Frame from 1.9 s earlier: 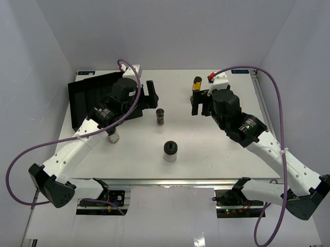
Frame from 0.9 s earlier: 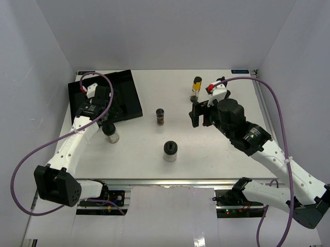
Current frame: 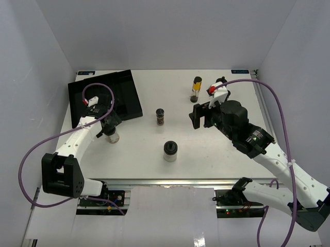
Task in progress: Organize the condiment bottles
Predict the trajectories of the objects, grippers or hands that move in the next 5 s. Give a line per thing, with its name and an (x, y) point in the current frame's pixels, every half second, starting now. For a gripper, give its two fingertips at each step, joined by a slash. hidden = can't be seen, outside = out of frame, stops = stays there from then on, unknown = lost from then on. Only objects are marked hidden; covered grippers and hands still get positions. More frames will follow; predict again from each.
black-capped jar with brown contents: (111, 133) (111, 132) (107, 119) (93, 88) (75, 84) (75, 89) stops
robot's left gripper: (101, 134)/(115, 124) (104, 134)/(115, 126) (100, 121)/(112, 113) (84, 88)/(95, 79) (66, 86)/(75, 78) (69, 94)/(78, 86) (68, 94)/(79, 85) (67, 89)/(80, 79) (133, 105)/(148, 105) (156, 123)/(170, 131) (166, 138)/(180, 147)
robot's right gripper: (190, 114)/(207, 107) (190, 115)/(208, 108) (191, 115)/(208, 108) (188, 120)/(205, 112) (188, 122)/(203, 114) (188, 122)/(204, 114) (188, 121)/(204, 114) (188, 122)/(204, 115) (190, 128)/(206, 121) (194, 128)/(210, 122) (196, 129)/(213, 122)

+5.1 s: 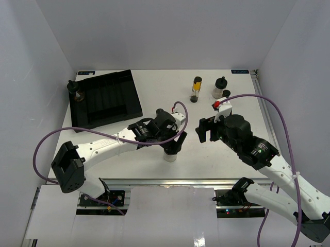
black-capped jar with white contents: (170, 151) (171, 151) (169, 144) (142, 120) (90, 108) (76, 104) (77, 103) stops
robot's left gripper: (166, 139)/(180, 149) (165, 145)/(178, 154) (164, 145)/(176, 151) (119, 99)/(133, 96) (65, 105)/(76, 96) (69, 108)/(79, 100) (71, 106)/(81, 98) (68, 101)/(81, 92) (67, 100)/(80, 90) (111, 100)/(127, 94) (139, 116)/(154, 117)
robot's right gripper: (196, 129)/(213, 122) (198, 128)/(215, 121) (199, 128)/(216, 121) (198, 128)/(215, 122) (193, 129)/(209, 121) (191, 130)/(206, 122) (191, 130)/(207, 121) (190, 129)/(206, 121) (188, 130)/(204, 122) (197, 123)/(214, 121) (222, 111)/(239, 116)

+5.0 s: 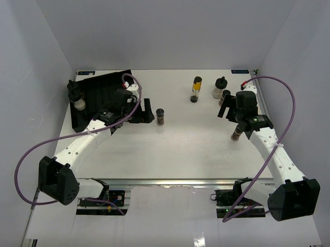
small dark spice bottle: (160, 117) (160, 117) (160, 117) (160, 116) (159, 98) (130, 72) (127, 76) (125, 79) (125, 79) (125, 79) hidden
robot's left gripper: (138, 117)/(154, 117) (149, 113)/(164, 115) (153, 113)/(167, 115) (155, 114)/(164, 116) (155, 95)/(164, 96) (126, 71)/(135, 70) (122, 76)/(130, 75) (120, 79)/(128, 78) (121, 80)/(129, 79) (118, 80)/(131, 79) (122, 76)/(138, 74)
robot's right gripper: (222, 111)/(239, 116) (218, 110)/(235, 114) (216, 110)/(233, 112) (217, 109)/(234, 111) (216, 110)/(233, 112) (212, 111)/(228, 111) (210, 112)/(226, 112) (209, 112)/(225, 112) (209, 112)/(225, 112) (208, 113)/(224, 112) (219, 112)/(237, 114)

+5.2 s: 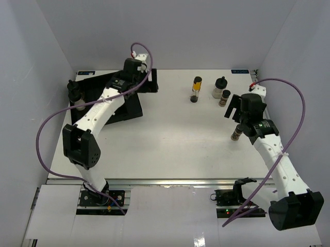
small brown spice bottle: (237, 133) (237, 133) (237, 133) (224, 131) (197, 133) (171, 134) (171, 134) (171, 134) (171, 134) (170, 133) (163, 113)
robot's left gripper: (140, 87)/(157, 87) (149, 112)/(165, 113) (149, 115)/(165, 116) (144, 119)/(160, 120) (131, 115)/(149, 115) (128, 116)/(146, 117) (132, 109)/(149, 112) (154, 122)/(169, 128) (161, 131)/(176, 137) (166, 131)/(174, 134) (163, 108)/(172, 110)
robot's right gripper: (230, 111)/(248, 117) (233, 127)/(249, 135) (233, 129)/(244, 133) (220, 129)/(228, 130) (178, 132)/(186, 129) (166, 135)/(179, 130) (169, 122)/(185, 117) (209, 108)/(227, 110) (213, 111)/(231, 112) stops

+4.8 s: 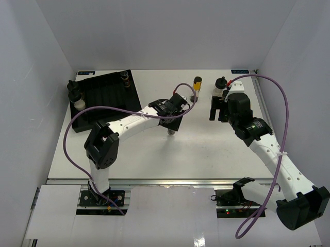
small brown spice bottle: (172, 127) (147, 84) (134, 89) (130, 91) (127, 89) stops
robot's left gripper: (166, 125)/(175, 128) (141, 84)/(150, 84) (126, 90)/(135, 89) (124, 91)/(132, 90) (121, 90)/(129, 89) (121, 89)/(131, 88) (119, 90)/(133, 88) (122, 85)/(139, 84) (142, 124)/(158, 126) (143, 119)/(159, 122) (140, 118)/(156, 121)
robot's right gripper: (212, 111)/(230, 110) (210, 113)/(228, 112) (209, 112)/(227, 111) (210, 112)/(228, 111) (209, 112)/(227, 111) (209, 112)/(227, 111) (209, 112)/(227, 111) (210, 99)/(228, 99) (221, 96)/(237, 98) (223, 99)/(237, 100) (223, 91)/(232, 92)

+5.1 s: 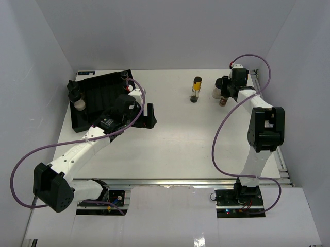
small reddish spice bottle: (224, 98) (208, 111) (174, 129) (159, 140) (158, 139) (158, 139) (158, 139) (158, 139) (158, 135) (157, 116) (144, 90)
robot's left gripper: (139, 118)/(156, 121) (133, 115)/(150, 117) (125, 114)/(144, 115) (122, 120)/(140, 120) (123, 118)/(141, 118) (134, 117)/(151, 119) (147, 132)/(163, 135) (149, 136)/(163, 140) (152, 137)/(161, 139) (151, 114)/(161, 115) (133, 91)/(142, 91)
robot's right gripper: (223, 92)/(231, 92) (207, 106)/(215, 105) (159, 129)/(166, 124) (152, 136)/(159, 131) (152, 134)/(162, 127) (181, 109)/(194, 106) (194, 113)/(207, 110) (197, 113)/(211, 110) stops

